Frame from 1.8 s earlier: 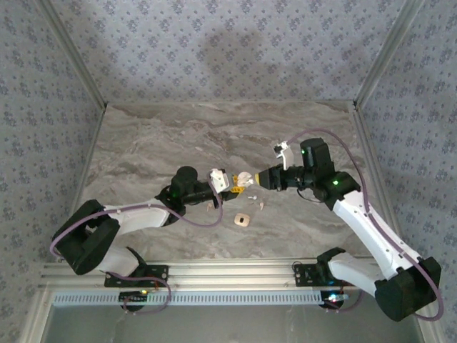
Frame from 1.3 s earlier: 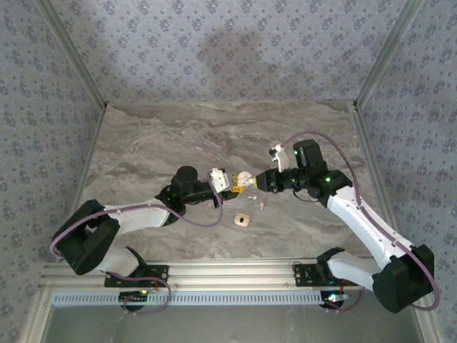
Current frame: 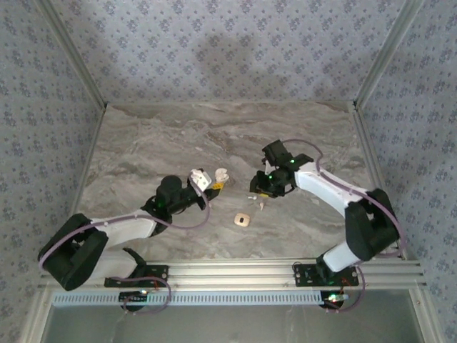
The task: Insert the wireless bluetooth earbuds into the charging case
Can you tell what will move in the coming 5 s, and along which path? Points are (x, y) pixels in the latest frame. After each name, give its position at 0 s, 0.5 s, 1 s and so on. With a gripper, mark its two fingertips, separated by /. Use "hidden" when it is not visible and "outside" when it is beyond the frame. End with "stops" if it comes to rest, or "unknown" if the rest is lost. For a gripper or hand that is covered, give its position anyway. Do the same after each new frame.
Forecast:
round white charging case: (221, 176) (218, 175) (215, 175) (214, 175) (214, 175) (214, 176) (214, 177) (221, 176) (230, 174) (233, 172) (237, 170)
pink earbud: (261, 205) (275, 218) (288, 232) (293, 237) stops
robot's left gripper: (220, 180)/(222, 183) (213, 178)/(216, 182) (212, 179)/(215, 182) (212, 179)/(214, 182) (211, 180)/(214, 183) (211, 181)/(214, 184) (211, 182)/(214, 185) (216, 183)/(218, 186) (228, 178)/(230, 181) (237, 173)/(239, 177) (240, 174)/(242, 177)
robot's right gripper: (253, 191)/(260, 193) (247, 196)/(256, 199) (247, 189)/(255, 191) (248, 189)/(257, 186) (247, 195)/(255, 191) (248, 199)/(255, 195) (249, 198)/(255, 194) (252, 190)/(256, 189) (257, 171)/(262, 170) (248, 163)/(253, 162) (240, 162)/(245, 160)

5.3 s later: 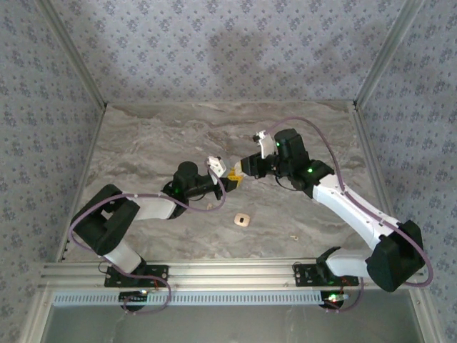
robot's right gripper: (239, 163)/(244, 161) (242, 168)/(247, 165) (241, 167)/(245, 165) (239, 168)/(243, 166) (238, 166)/(242, 163) (237, 164)/(241, 161) (237, 163)/(241, 160) (236, 159)/(240, 156) (236, 158)/(240, 155) (242, 154)/(246, 152) (259, 176)/(263, 175)

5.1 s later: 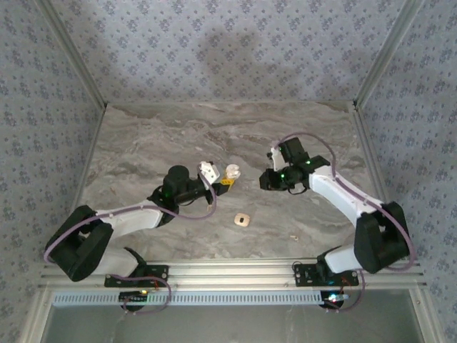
round white charging case: (233, 172) (231, 174) (231, 174) (231, 174) (230, 174) (229, 174) (229, 174) (233, 176) (242, 172) stops
robot's left gripper: (231, 176)/(233, 180) (229, 178)/(231, 182) (229, 179)/(231, 182) (228, 179)/(231, 182) (227, 178)/(229, 181) (226, 178)/(229, 181) (226, 178)/(228, 182) (231, 183)/(233, 186) (241, 176)/(243, 180) (243, 176)/(245, 179) (244, 173)/(246, 177)
robot's right gripper: (261, 185)/(266, 185) (267, 200)/(273, 201) (269, 202)/(278, 202) (268, 192)/(278, 191) (267, 201)/(275, 199) (266, 202)/(274, 201) (267, 202)/(273, 201) (268, 195)/(273, 195) (261, 165)/(265, 165) (248, 160)/(252, 159) (243, 165)/(248, 164)

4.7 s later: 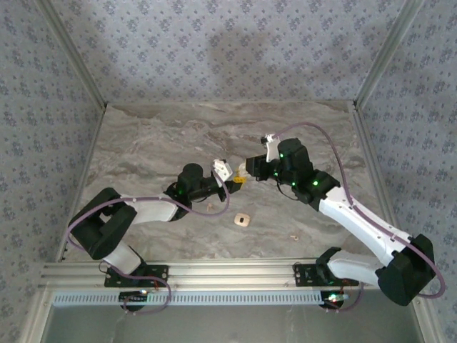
round white charging case: (244, 171) (244, 171) (244, 171) (244, 170) (246, 172) (245, 172) (245, 173) (245, 173) (251, 170) (259, 166) (267, 161)
robot's left gripper: (243, 175)/(245, 178) (244, 173)/(246, 177) (244, 174)/(246, 178) (244, 173)/(246, 177) (246, 176)/(247, 180) (244, 175)/(246, 179) (243, 176)/(245, 180) (244, 177)/(245, 181) (245, 175)/(247, 179) (259, 160)/(261, 162) (265, 167)/(268, 167)
robot's right gripper: (246, 161)/(250, 160) (243, 166)/(247, 165) (241, 170)/(247, 168) (246, 165)/(255, 162) (247, 163)/(255, 160) (246, 168)/(252, 165) (252, 164)/(259, 162) (239, 165)/(245, 162) (255, 170)/(261, 168) (285, 162)/(294, 166) (296, 168)/(306, 173)

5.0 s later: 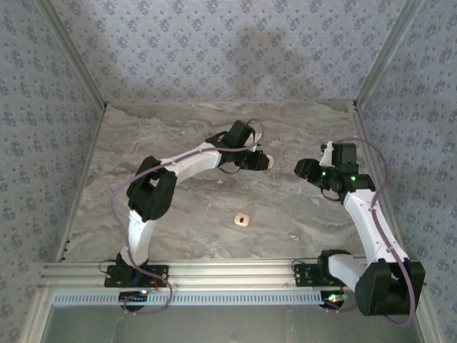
round white charging case: (267, 161) (277, 166) (278, 181) (276, 185) stops
robot's left gripper: (265, 167)/(268, 167) (275, 170)/(278, 169) (277, 186)/(280, 185) (272, 191)/(280, 189) (258, 182)/(269, 181) (232, 202)/(248, 206) (228, 212)/(245, 218) (233, 214)/(250, 220) (234, 216)/(250, 223) (233, 219)/(246, 224) (231, 212)/(241, 220)
robot's right gripper: (297, 168)/(307, 174) (298, 169)/(307, 175) (298, 169)/(307, 175) (298, 169)/(308, 175) (298, 168)/(308, 174) (292, 169)/(302, 175) (288, 170)/(298, 175) (288, 171)/(298, 177) (288, 171)/(299, 176) (289, 172)/(299, 177) (286, 178)/(296, 183)

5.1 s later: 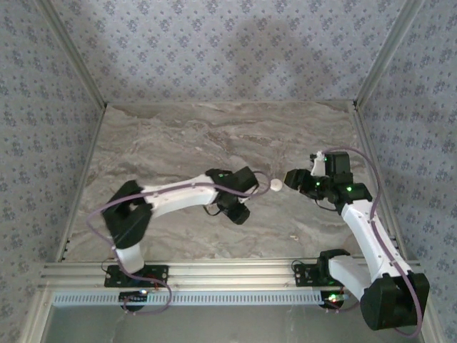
square pink charging case: hidden hidden hidden hidden hidden (247, 193) (240, 196) (234, 203) (232, 205) (231, 203) (230, 198)
robot's left gripper: (231, 209)/(241, 218) (231, 202)/(235, 215) (235, 200)/(238, 214) (236, 199)/(239, 213) (235, 198)/(239, 215) (220, 179)/(226, 199) (221, 185)/(220, 205) (225, 198)/(222, 213) (226, 201)/(223, 214) (227, 203)/(225, 212) (228, 201)/(227, 207)
robot's right gripper: (285, 179)/(294, 184) (262, 191)/(269, 194) (242, 203)/(249, 203) (236, 206)/(242, 206) (236, 207)/(240, 206) (248, 198)/(250, 196) (246, 195)/(247, 191) (237, 209)/(237, 204) (235, 210)/(234, 204) (233, 209)/(233, 203) (243, 207)/(244, 189)

